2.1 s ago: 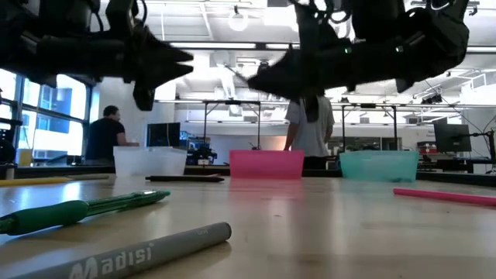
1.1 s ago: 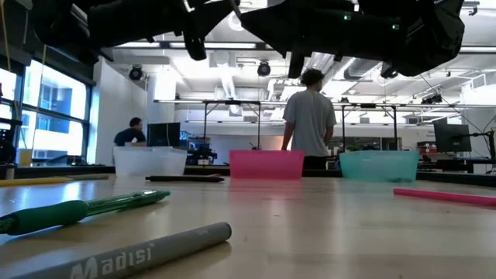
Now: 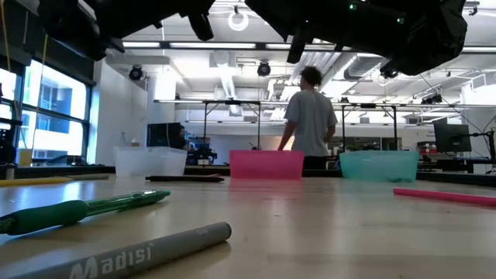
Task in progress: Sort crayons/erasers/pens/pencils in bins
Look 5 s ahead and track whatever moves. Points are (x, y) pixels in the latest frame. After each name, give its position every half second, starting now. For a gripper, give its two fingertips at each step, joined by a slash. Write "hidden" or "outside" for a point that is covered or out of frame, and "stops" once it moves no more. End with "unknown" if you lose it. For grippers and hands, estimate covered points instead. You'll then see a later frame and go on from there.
gray crayon: hidden hidden (239, 10) (219, 51) (197, 100) (171, 133) hidden hidden hidden hidden hidden
robot's left gripper: outside outside outside (221, 37)/(221, 37) (200, 92)/(200, 92) (178, 134)/(178, 134) (167, 156)/(167, 156) (162, 161)/(164, 161) (165, 127)/(167, 127) (210, 95)/(210, 95) (211, 137)/(212, 137)
robot's right gripper: outside outside/(247, 3) (240, 24)/(243, 40) (274, 89)/(275, 90) (307, 105)/(307, 105) (310, 102)/(310, 102) (310, 102)/(310, 102) (310, 102)/(310, 102) (310, 102)/(310, 102) (332, 68)/(332, 68) (330, 83)/(330, 83)

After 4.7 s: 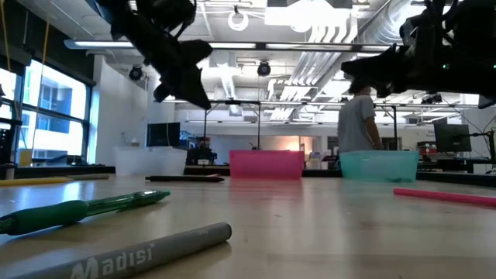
robot's left gripper: (209, 107)/(209, 107) (212, 155)/(214, 154) (207, 163)/(215, 162) (203, 168)/(212, 168) (202, 163)/(211, 162) (202, 145)/(211, 145) (203, 169)/(212, 169) (202, 167)/(209, 167) (207, 143)/(210, 143) (205, 164)/(205, 164) (204, 169)/(209, 169)
robot's right gripper: (341, 68)/(341, 68) (325, 88)/(325, 88) (325, 87)/(325, 87) (325, 85)/(325, 85) stops

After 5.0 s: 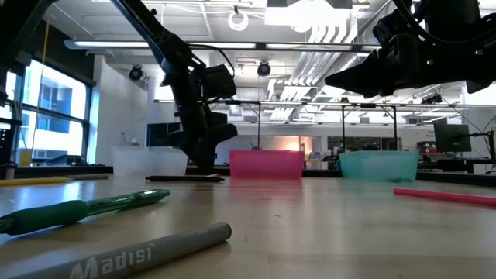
pink bin: (267, 164) (270, 164) (293, 164) stops
red pencil: (200, 176) (204, 176) (211, 174) (207, 174) (207, 175) (211, 176) (212, 176) (211, 175) (210, 173) (208, 171) (221, 167)
robot's left gripper: (204, 169)/(209, 169) (206, 175)/(209, 175) (201, 173)/(201, 173) (202, 143)/(202, 143) (217, 131)/(217, 131) (212, 157)/(215, 157) (212, 168)/(216, 169) (210, 180)/(212, 181) (209, 177)/(209, 177) (203, 167)/(203, 167) (212, 165)/(212, 165)

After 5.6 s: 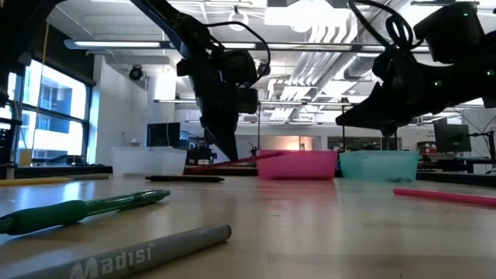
red pencil: (236, 162) (265, 147) (290, 119) (292, 85) (293, 75) (343, 177) (351, 181) (357, 182) (357, 182) (370, 178) (376, 154)
robot's left gripper: (235, 157)/(235, 157) (260, 142)/(260, 142) (285, 131)/(285, 131) (286, 75)/(286, 75) (279, 58)/(279, 58) (275, 67)/(275, 67) (235, 62)/(235, 62) (225, 69)/(225, 69) stops
robot's right gripper: (336, 122)/(336, 122) (327, 135)/(327, 135) (339, 132)/(339, 132) (317, 95)/(317, 96) (289, 42)/(290, 56) (264, 64)/(265, 66) (341, 157)/(346, 157) (365, 170)/(370, 169) (374, 190)/(377, 189) (372, 179)/(373, 179) (380, 132)/(380, 132)

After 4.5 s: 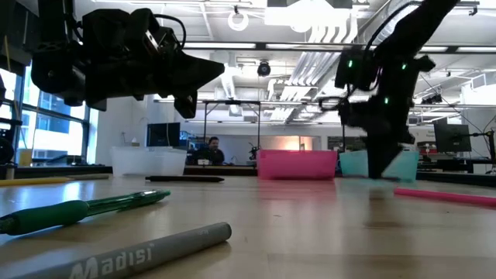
pink bin: (296, 164) (296, 164) (296, 164) (296, 164) (296, 164) (294, 164) (283, 164) (281, 164) (279, 164) (275, 164) (275, 164)
red pencil: (370, 178) (376, 154) (381, 146) (383, 163) hidden hidden hidden hidden hidden hidden hidden
robot's left gripper: (225, 69)/(225, 69) (225, 70)/(225, 70) (225, 70)/(225, 70) (226, 72)/(226, 72) (211, 109)/(211, 109) (177, 124)/(177, 124) (175, 143)/(175, 143) (180, 145)/(180, 145) (204, 107)/(204, 107) (216, 87)/(216, 87) (218, 61)/(218, 61)
robot's right gripper: (372, 179)/(373, 179) (380, 132)/(380, 132) (389, 158)/(390, 158) (382, 158)/(388, 158) (344, 135)/(345, 135) (331, 151)/(331, 151) (322, 151)/(322, 151) (314, 147)/(314, 147) (323, 150)/(323, 150) (309, 148)/(309, 148) (310, 119)/(310, 119)

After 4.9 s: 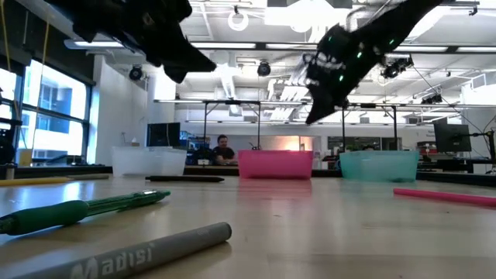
pink pencil: (448, 197) (448, 197) (448, 197) (448, 197) (449, 197) (451, 197) (452, 196) (453, 185) (437, 160) (397, 138) (374, 150)
robot's left gripper: (216, 69)/(216, 69) (207, 48)/(207, 48) (206, 49)/(206, 49) (209, 57)/(209, 57) stops
robot's right gripper: (307, 124)/(307, 124) (328, 125)/(328, 125) (372, 138)/(372, 138) (403, 146)/(403, 146) (410, 155)/(411, 155) (417, 185)/(426, 186) (423, 201)/(429, 200) (433, 197)/(434, 196) (407, 151)/(407, 151) (366, 128)/(366, 129) (353, 147)/(354, 147)

